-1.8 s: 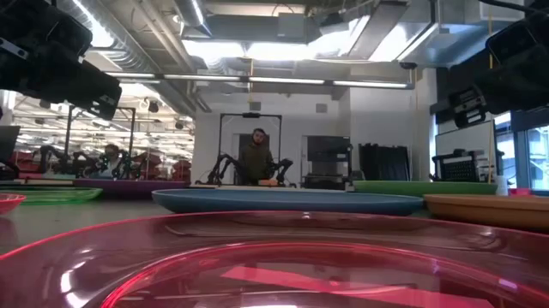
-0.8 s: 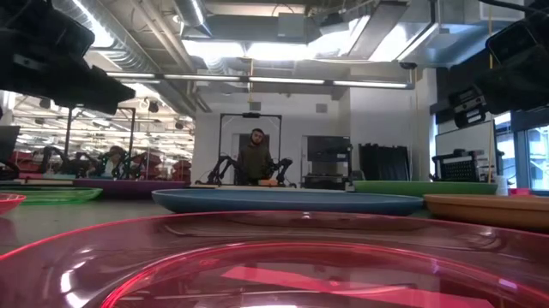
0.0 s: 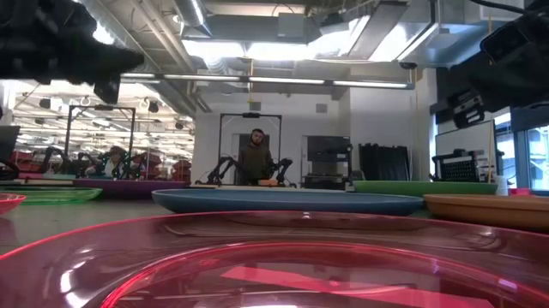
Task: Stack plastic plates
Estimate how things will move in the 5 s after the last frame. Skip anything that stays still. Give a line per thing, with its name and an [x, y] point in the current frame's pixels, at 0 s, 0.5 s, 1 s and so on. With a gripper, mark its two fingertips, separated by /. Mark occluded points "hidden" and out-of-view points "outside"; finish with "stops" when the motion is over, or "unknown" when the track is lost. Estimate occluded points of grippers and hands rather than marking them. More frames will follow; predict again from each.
pale grey plate: [268, 191] [268, 191] [268, 191] [268, 191] [268, 191] [268, 191] [268, 191] [268, 191] [268, 190] [276, 160] [288, 121]
left gripper: [112, 104]/[142, 59] [111, 97]/[154, 47] [147, 94]/[200, 60] [198, 92]/[260, 68] [238, 106]/[287, 100] [235, 131]/[279, 137] [209, 157]/[263, 165] [183, 182]/[246, 192] [183, 183]/[244, 190] [211, 152]/[249, 157] [244, 101]/[251, 107]
right gripper: [458, 127]/[449, 99] [452, 101]/[432, 62] [452, 96]/[423, 61] [454, 95]/[419, 56] [454, 97]/[419, 53] [453, 100]/[418, 58] [454, 101]/[416, 62] [455, 103]/[414, 67] [455, 102]/[415, 64] stops

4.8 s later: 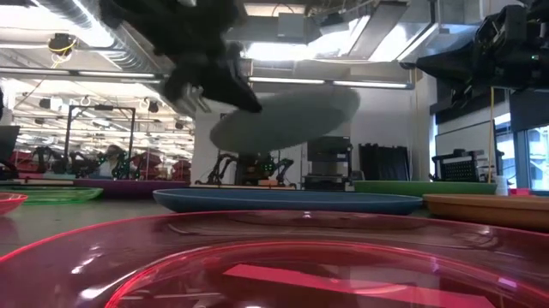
pale grey plate: [285, 119] [294, 123] [297, 139] [296, 163] [295, 187] [295, 192] stops
left gripper: [253, 105]/[260, 110] [232, 94]/[237, 101] [220, 78]/[228, 92] [215, 59]/[227, 83] [209, 40]/[226, 74] [197, 89]/[216, 90] [206, 111]/[205, 135] [228, 112]/[232, 106] [222, 116]/[227, 109] [218, 120]/[222, 112] [218, 120]/[222, 112]
right gripper: [455, 101]/[416, 62] [455, 101]/[416, 62] [455, 101]/[416, 63] [455, 102]/[416, 64] [455, 103]/[415, 65] [455, 104]/[414, 68] [446, 113]/[413, 80] [401, 116]/[396, 112] [396, 153]/[391, 150] [394, 185]/[388, 181] [400, 189]/[395, 184]

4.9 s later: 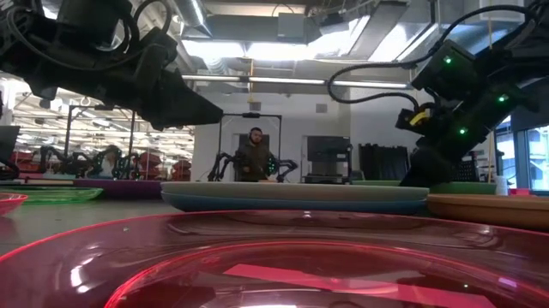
large opaque green plate: [425, 190] [402, 181] [368, 166] [334, 152] [306, 143] [298, 163] [302, 176] stops
purple plate: [130, 188] [130, 188] [130, 188] [130, 188] [130, 188] [130, 188] [130, 188] [130, 188] [130, 188] [132, 186] [138, 176]
left gripper: [218, 120]/[222, 112] [218, 120]/[222, 112] [218, 120]/[222, 112] [218, 120]/[222, 112] [218, 120]/[222, 112] [218, 120]/[222, 112] [220, 115]/[224, 107] [167, 143]/[171, 136] [127, 171]/[130, 165] [133, 192]/[134, 183] [139, 182]/[141, 174]
right gripper: [405, 192]/[398, 187] [382, 178]/[383, 172] [380, 157]/[380, 150] [379, 137]/[377, 128] [377, 125]/[375, 114] [348, 125]/[347, 89] [353, 77]/[352, 43] [401, 91]/[400, 48] [438, 103]/[439, 51] [437, 103]/[439, 51] [433, 102]/[439, 50]

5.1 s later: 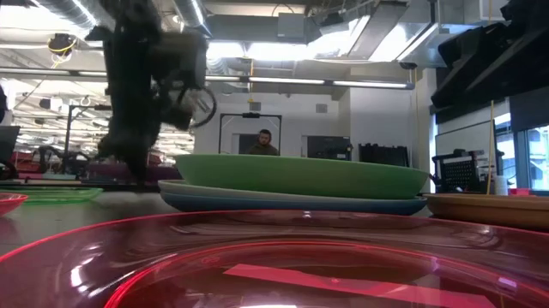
purple plate: [140, 175] [212, 115] [270, 71] [278, 120] hidden hidden hidden hidden hidden hidden hidden
left gripper: [141, 181]/[142, 172] [195, 107]/[196, 99] [238, 44]/[238, 36] [243, 116]/[245, 107] [229, 95]/[232, 76] [210, 52]/[214, 20] [193, 63]/[197, 38] [176, 88]/[181, 75] [171, 97]/[176, 90] stops
right gripper: [432, 102]/[439, 50] [431, 102]/[439, 50] [431, 102]/[440, 50] [434, 115]/[443, 58] [436, 117]/[446, 67] [437, 115]/[450, 75] [448, 143]/[456, 115] [462, 178]/[462, 162] [472, 196]/[469, 187] [477, 199]/[473, 190] [472, 185]/[470, 171]

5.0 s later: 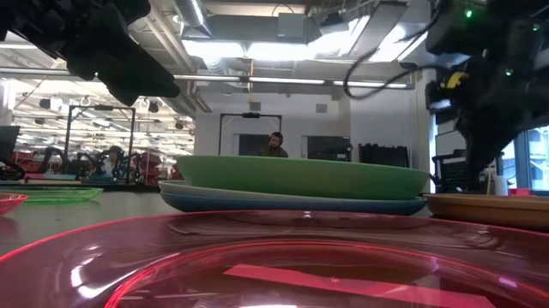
orange plate: [506, 211] [506, 211] [505, 210] [492, 188] [467, 141] [372, 91] [324, 127] hidden hidden hidden hidden
left gripper: [175, 96]/[179, 89] [175, 96]/[180, 89] [175, 96]/[180, 89] [175, 97]/[180, 90] [177, 97]/[181, 90] [178, 95]/[182, 88] [179, 94]/[183, 87] [180, 92]/[184, 85] [191, 70]/[195, 62] [160, 91]/[165, 81] [95, 148]/[103, 137]
right gripper: [472, 185]/[470, 171] [490, 198]/[487, 187] [497, 203]/[494, 195] [478, 180]/[477, 173] [445, 131]/[447, 124] [388, 95]/[394, 91] [348, 133]/[354, 129] [336, 116]/[365, 114] [364, 94]/[387, 74] [390, 89]/[402, 55] [400, 90]/[413, 55]

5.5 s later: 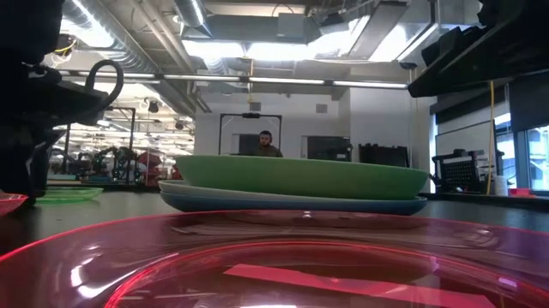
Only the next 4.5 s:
translucent green plate: [45, 195] [57, 194] [139, 151] [244, 99] [285, 131] hidden hidden hidden hidden hidden
left gripper: [31, 204]/[41, 193] [38, 198]/[45, 191] [115, 137]/[119, 130] [210, 78]/[215, 72] [247, 111]/[254, 102] [209, 77]/[218, 60] [117, 77]/[148, 38] [118, 106]/[159, 68] [120, 105]/[164, 71] [120, 104]/[164, 69]
right gripper: [409, 92]/[423, 54] [409, 93]/[423, 54] [406, 95]/[423, 55] [408, 98]/[424, 57] [420, 105]/[435, 66] [477, 94]/[489, 69] [515, 77]/[518, 47] [538, 150]/[527, 103] [533, 154]/[539, 147] [518, 124]/[523, 118]

